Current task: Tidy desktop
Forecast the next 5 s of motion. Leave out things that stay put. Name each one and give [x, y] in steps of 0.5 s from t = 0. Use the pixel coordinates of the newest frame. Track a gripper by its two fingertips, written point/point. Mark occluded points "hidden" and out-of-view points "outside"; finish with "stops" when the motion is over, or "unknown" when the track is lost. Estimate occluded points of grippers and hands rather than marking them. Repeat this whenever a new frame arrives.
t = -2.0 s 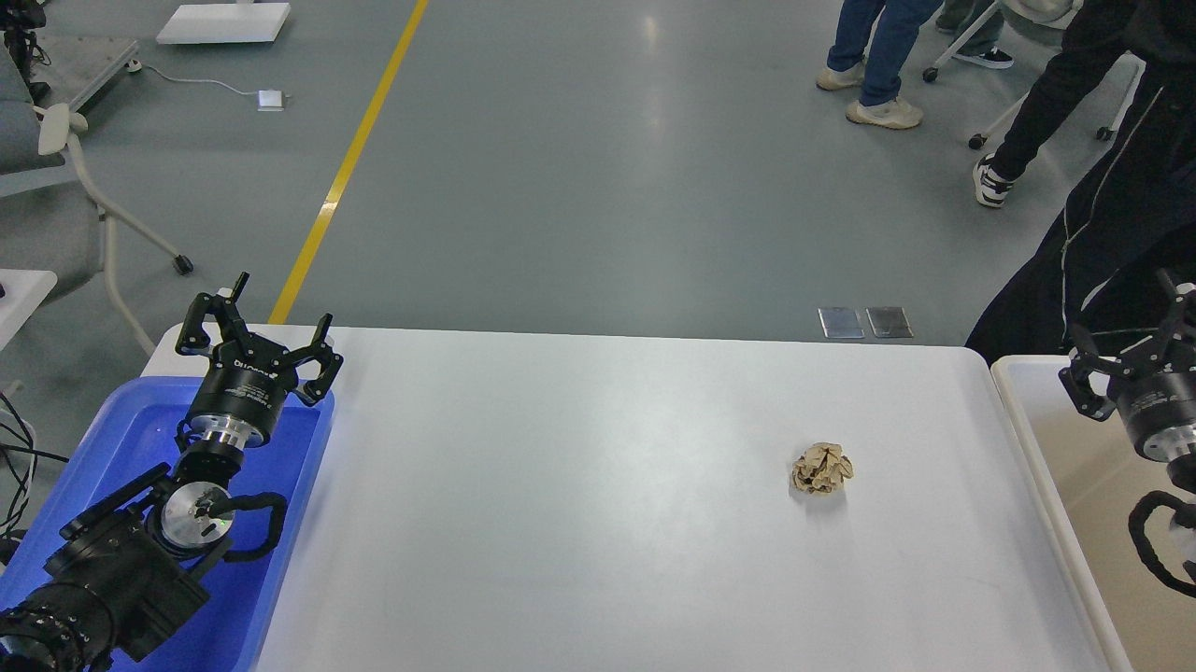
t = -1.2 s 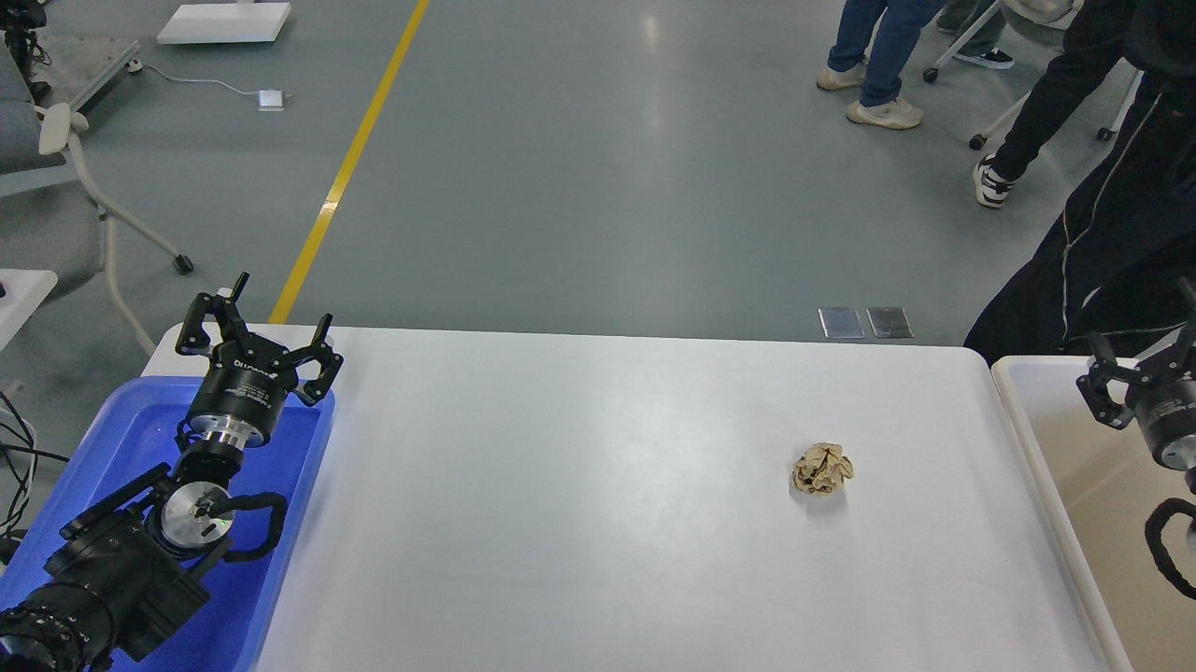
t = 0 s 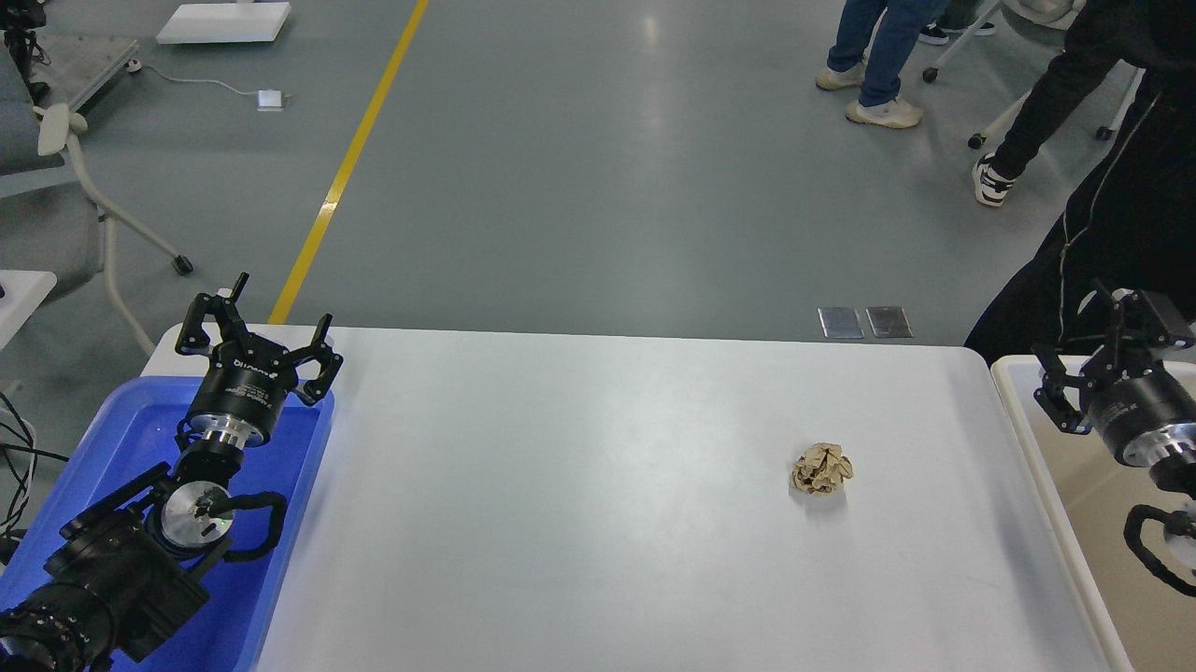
robot's right gripper: [1107, 272]/[1053, 330] [981, 245]/[993, 298] [886, 324]/[941, 323] [771, 424]/[815, 388] [768, 433]/[811, 394] [777, 449]/[821, 412] [784, 454]/[830, 420] [780, 461]/[827, 428] [784, 460]/[833, 429] stops

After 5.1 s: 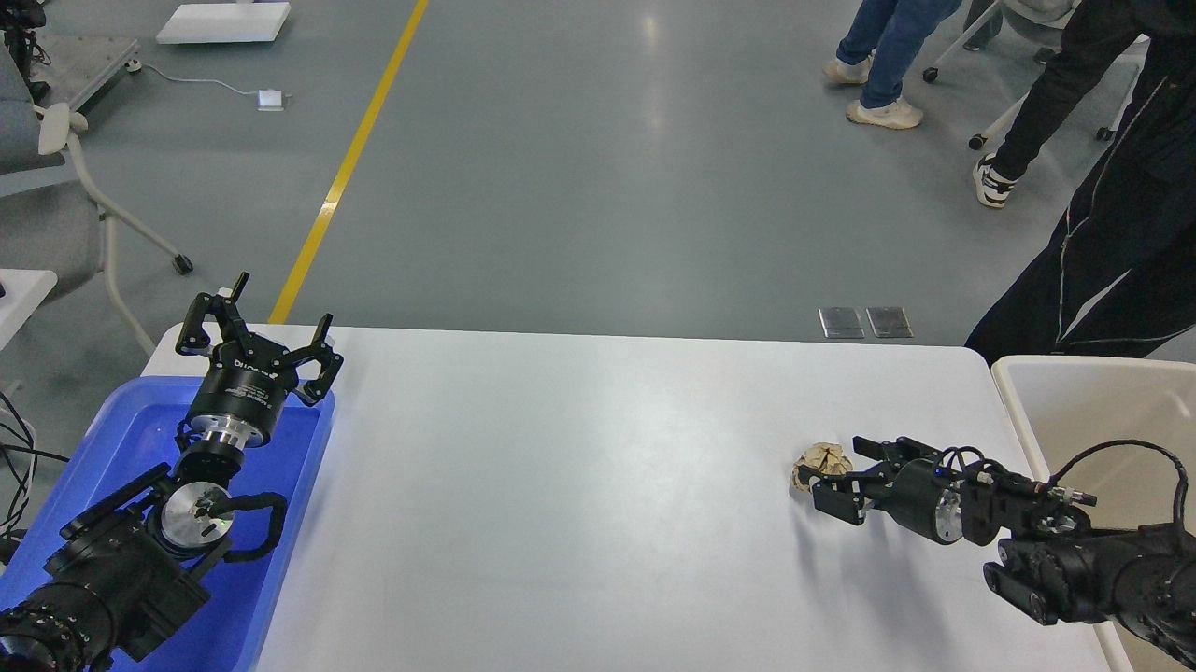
crumpled brown paper ball: [822, 469] [822, 469] [819, 470] [824, 462] [883, 378] [955, 277] [1052, 198] hidden hidden hidden [1192, 500]
robot's right gripper: [790, 460]/[837, 431] [789, 457]/[831, 431] [808, 454]/[808, 454] [819, 445]/[819, 445] [864, 378]/[864, 378] [966, 244]/[966, 244] [1121, 173]/[1121, 173] outside outside outside outside

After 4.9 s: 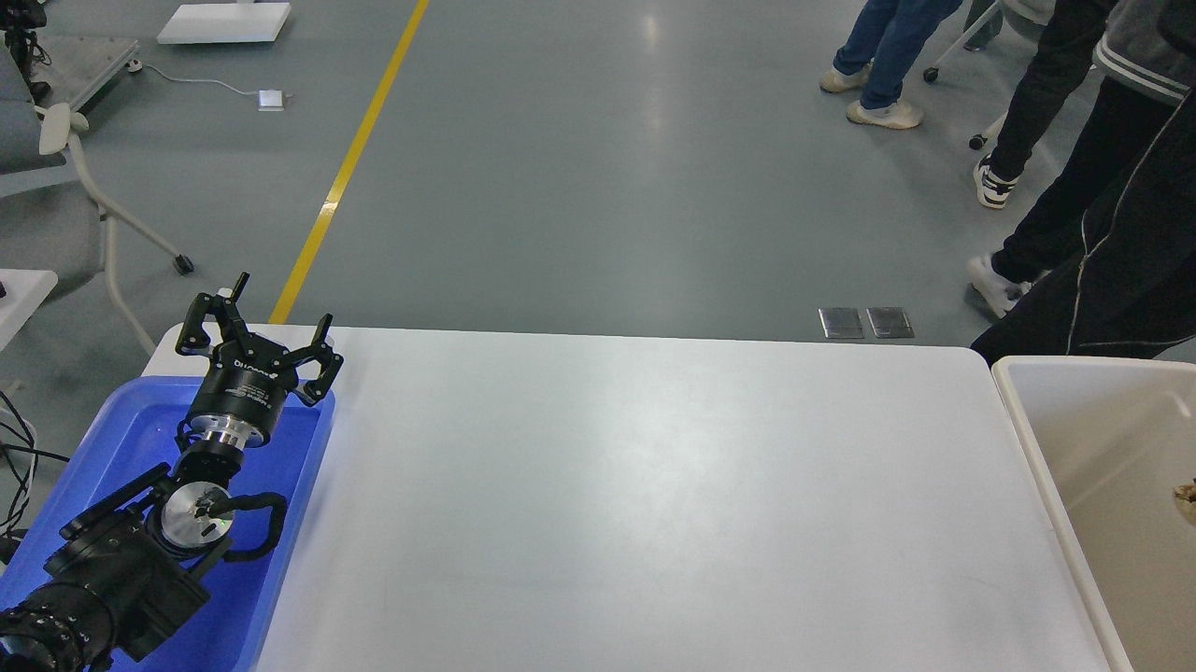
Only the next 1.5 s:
robot's right gripper: outside outside outside outside/[1179, 188]

